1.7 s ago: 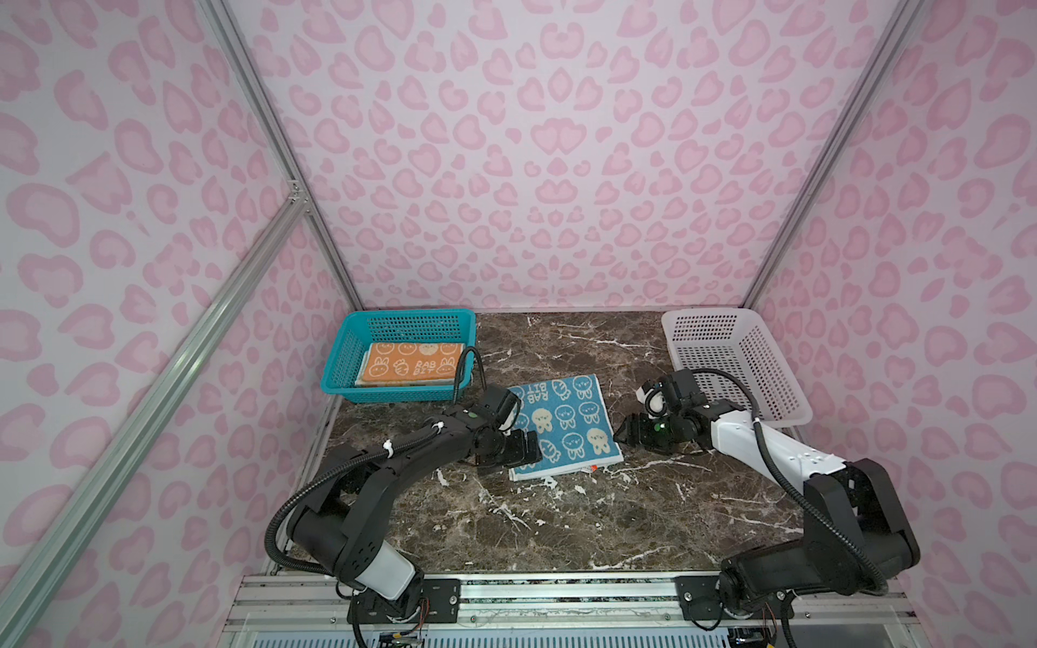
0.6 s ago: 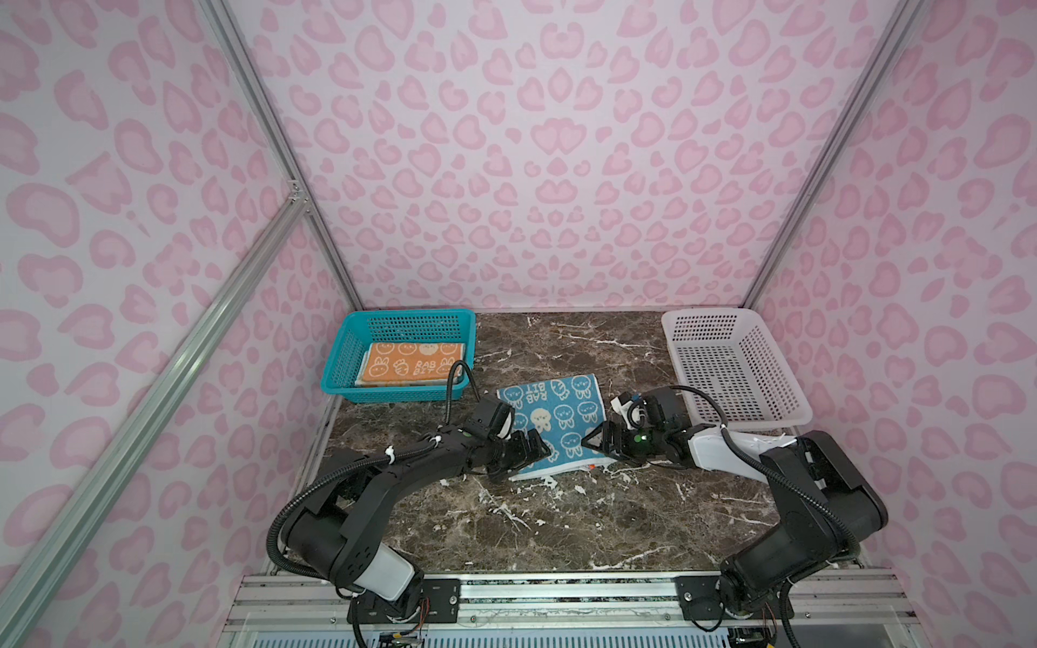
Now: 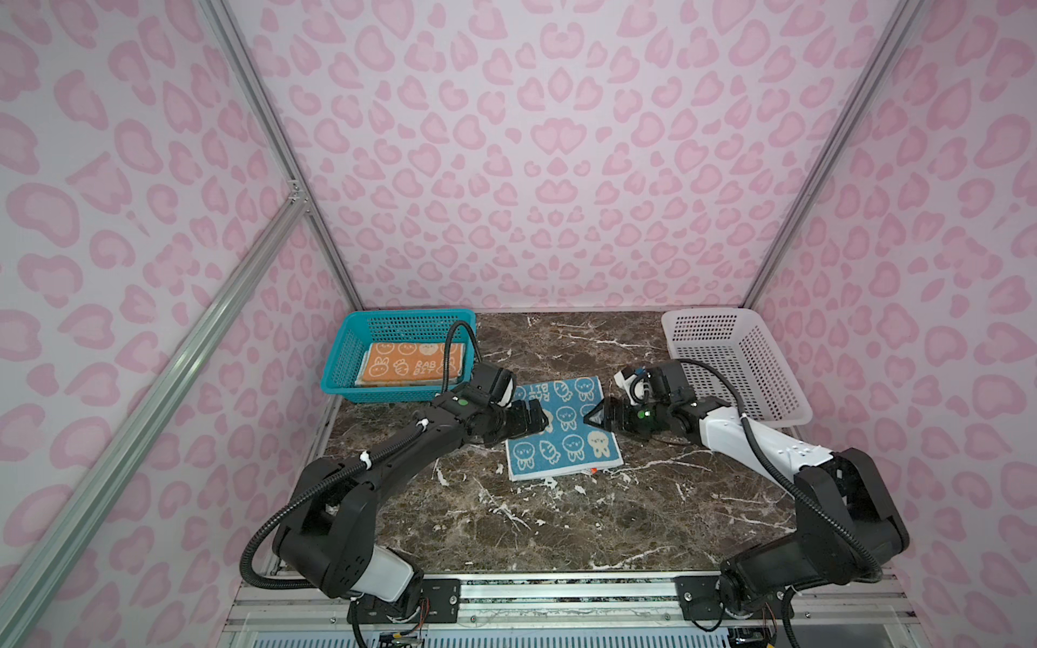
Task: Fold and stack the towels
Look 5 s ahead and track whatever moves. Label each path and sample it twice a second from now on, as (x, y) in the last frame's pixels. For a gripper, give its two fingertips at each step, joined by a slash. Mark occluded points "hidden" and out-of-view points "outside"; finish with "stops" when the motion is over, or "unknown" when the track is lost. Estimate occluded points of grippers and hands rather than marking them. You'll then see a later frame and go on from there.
robot's left gripper: (510, 434)/(546, 422) (525, 387)/(552, 367) (517, 395)/(543, 374) (516, 391)/(541, 372) (523, 402)/(551, 386) (509, 387)/(542, 375) (498, 398)/(533, 389) (496, 403)/(531, 395) (493, 405)/(528, 397) (492, 408)/(527, 400) (494, 399)/(530, 394)
robot's right gripper: (586, 420)/(611, 429) (567, 354)/(585, 373) (560, 355)/(570, 377) (569, 364)/(579, 384) (581, 369)/(596, 386) (591, 372)/(619, 379) (586, 386)/(608, 385) (588, 383)/(600, 382) (589, 385)/(595, 385) (598, 387)/(599, 387) (607, 383)/(608, 383)

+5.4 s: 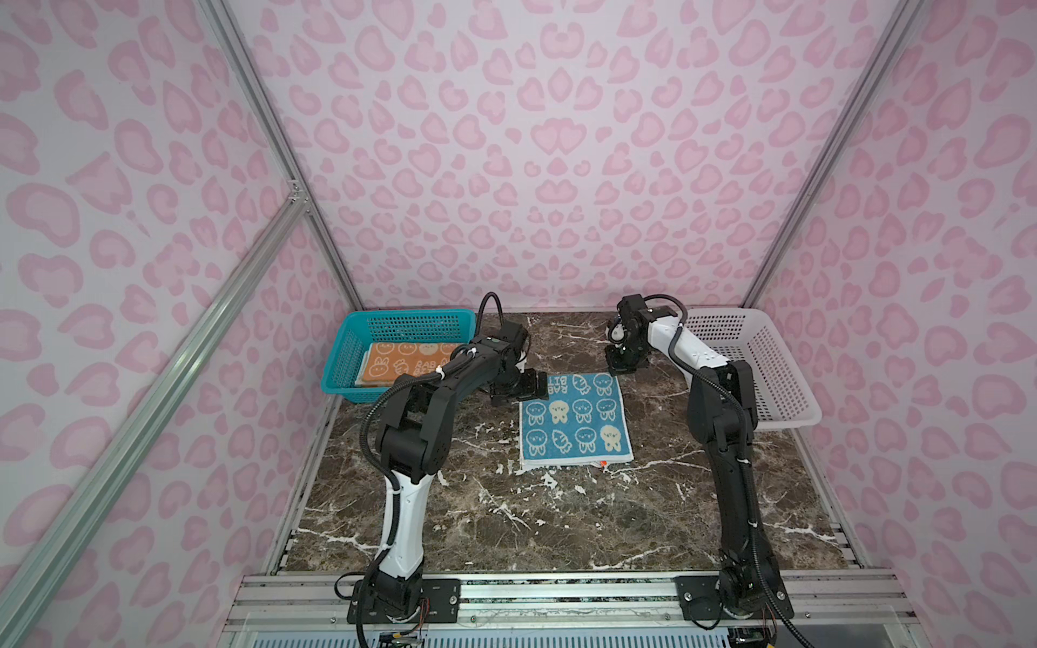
robot's left gripper: (512, 405)/(547, 398) (514, 386)/(542, 380) (518, 381)/(535, 379) (521, 378)/(532, 377) (522, 378)/(529, 378) (525, 378)/(530, 377) (524, 375)/(525, 375) (520, 372)/(521, 372) (518, 370)/(519, 369) (516, 390)/(517, 390) (519, 416)/(520, 415)
robot's right gripper: (613, 374)/(614, 374) (613, 373)/(614, 373) (613, 375)/(614, 374) (613, 375)/(614, 375) (613, 376)/(614, 375) (613, 376)/(614, 376) (613, 374)/(614, 374) (613, 367)/(614, 367) (618, 372)/(619, 372) (623, 394)/(624, 394) (628, 421)/(629, 421)

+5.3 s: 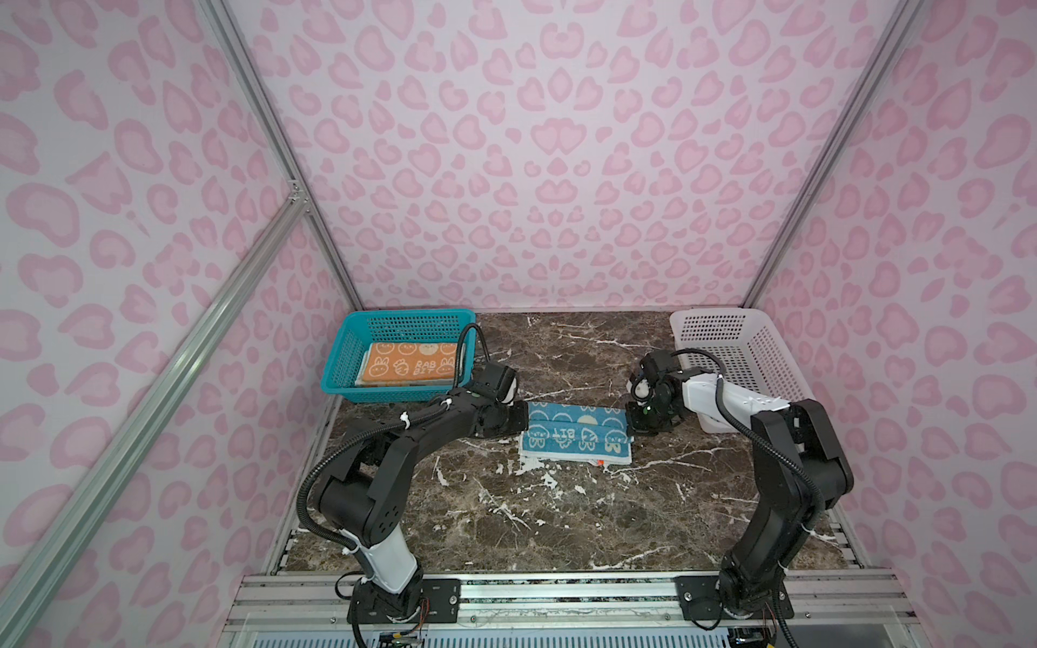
robot's left gripper: (522, 425)/(523, 425) (522, 419)/(523, 419) (519, 428)/(520, 428) (516, 431)/(523, 430) (513, 420)/(534, 417) (544, 416)/(566, 406) (535, 445)/(557, 434) (532, 428)/(555, 420) (521, 442)/(541, 436) (520, 441)/(533, 438) (520, 444)/(528, 442)
robot's right gripper: (629, 433)/(630, 433) (630, 428)/(631, 428) (627, 441)/(628, 442) (627, 443)/(629, 443) (616, 433)/(642, 434) (591, 422)/(618, 431) (590, 443)/(616, 453) (610, 438)/(637, 447) (622, 454)/(637, 460) stops

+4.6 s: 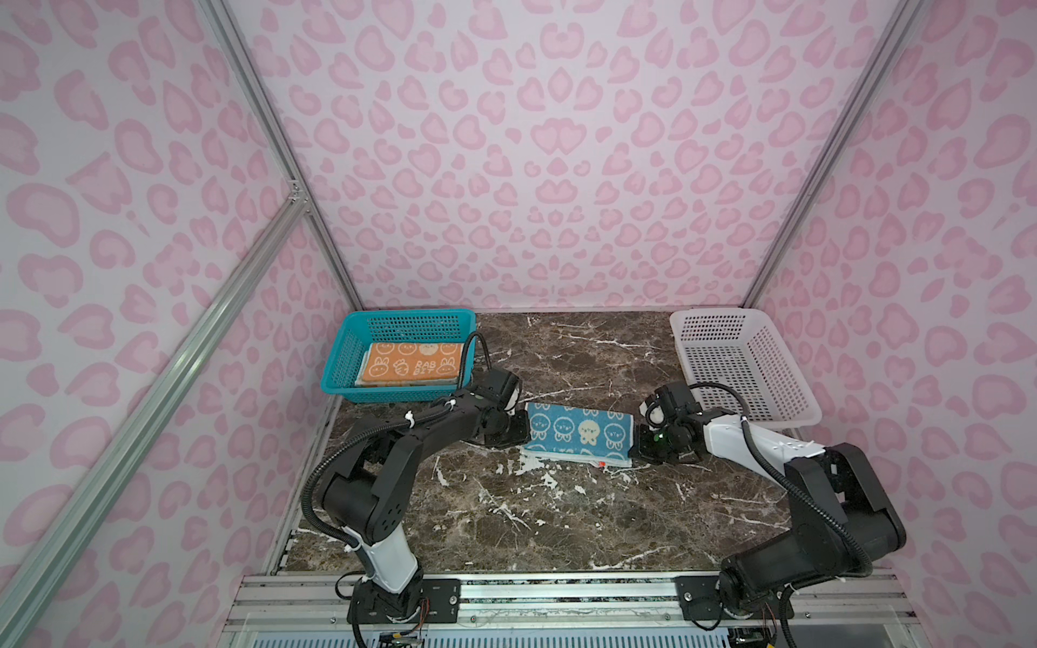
robot's left gripper: (520, 441)/(531, 439) (520, 444)/(527, 442) (523, 442)/(524, 442) (524, 431)/(525, 431) (524, 435)/(525, 435) (525, 437)/(526, 437) (525, 438)/(526, 437) (525, 437)/(526, 436) (524, 434)/(525, 434) (520, 448)/(525, 447) (523, 428)/(548, 419)
robot's right gripper: (629, 455)/(630, 455) (630, 454)/(631, 455) (630, 452)/(631, 452) (632, 450)/(633, 450) (628, 455)/(634, 456) (630, 451)/(633, 452) (631, 454)/(634, 455) (631, 456)/(633, 456) (635, 452)/(637, 453) (632, 464)/(634, 465) (611, 442)/(637, 447)

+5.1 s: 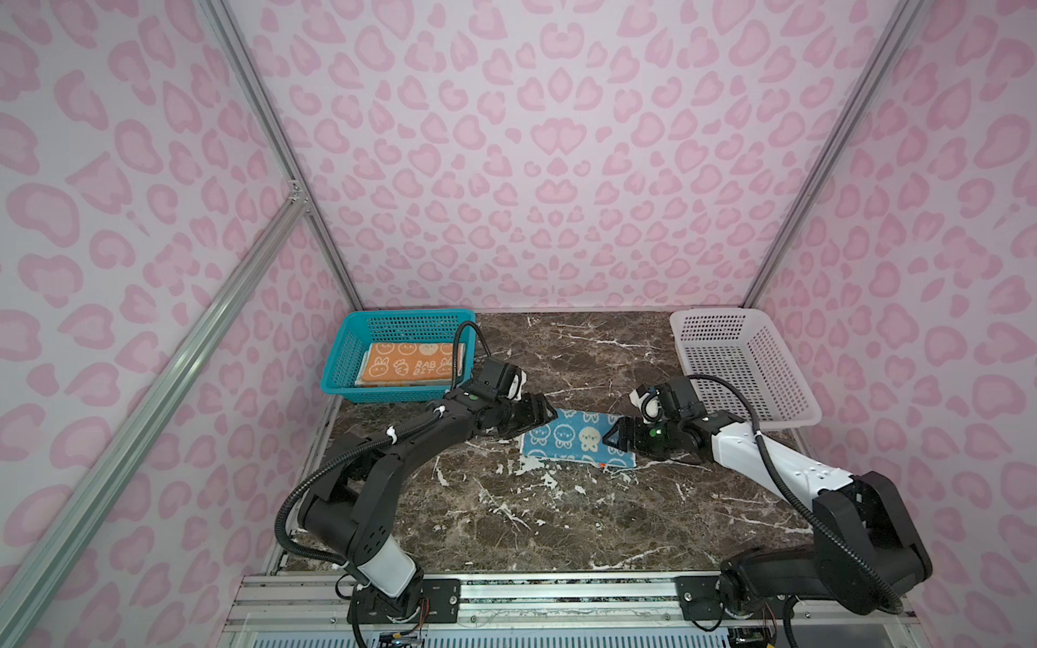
blue patterned towel: (578, 437) (578, 437) (578, 437) (578, 437) (578, 437) (578, 437) (579, 437) (579, 440) (556, 421) (504, 375) (470, 352)
robot's left gripper: (533, 427)/(557, 416) (537, 454)/(560, 441) (535, 449)/(562, 438) (516, 430)/(552, 423) (503, 435)/(539, 431) (507, 436)/(543, 435) (528, 438)/(553, 437) (545, 443)/(547, 443) (521, 411)/(524, 411) (488, 357)/(491, 357) (448, 337)/(451, 337)
robot's right gripper: (603, 440)/(627, 448) (596, 447)/(617, 461) (601, 446)/(621, 458) (612, 431)/(642, 442) (617, 446)/(652, 453) (599, 439)/(634, 444) (595, 436)/(629, 442) (594, 435)/(628, 441) (590, 421)/(624, 427) (550, 366)/(581, 367) (515, 348)/(544, 346)

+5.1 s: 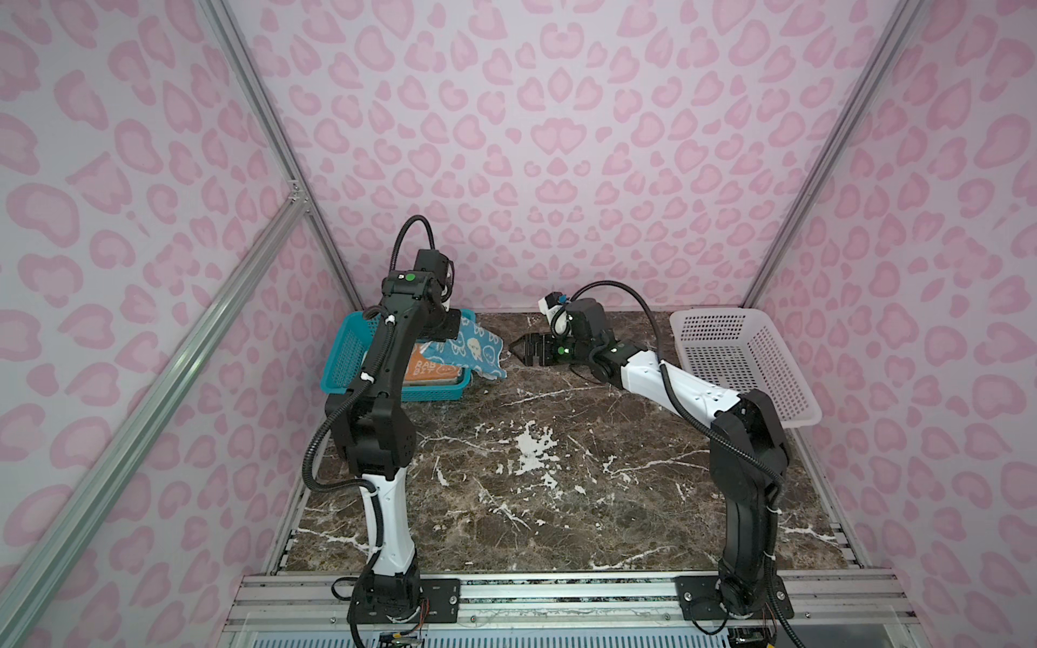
blue patterned towel: (463, 348) (454, 353) (442, 351) (429, 354) (425, 356) (421, 356) (418, 356) stops
white plastic basket: (742, 368) (742, 368) (742, 368) (742, 368) (742, 368) (742, 368) (742, 368) (742, 368) (742, 368) (695, 367) (648, 366)
robot's left gripper: (441, 337)/(444, 337) (423, 351)/(426, 351) (407, 351)/(410, 352) (394, 347)/(396, 348) (391, 342)/(394, 343) (383, 350)/(386, 350) (362, 342)/(399, 352) (406, 295)/(447, 307) (527, 309)/(565, 329) (546, 347)/(585, 367) (504, 354)/(545, 370)
robot's right gripper: (509, 347)/(538, 345) (485, 350)/(513, 346) (481, 355)/(508, 351) (482, 361)/(509, 357) (482, 365)/(510, 361) (482, 366)/(510, 361) (486, 363)/(514, 358) (583, 316)/(620, 319) (677, 370)/(711, 376) (682, 395)/(686, 396) (586, 382)/(591, 383)

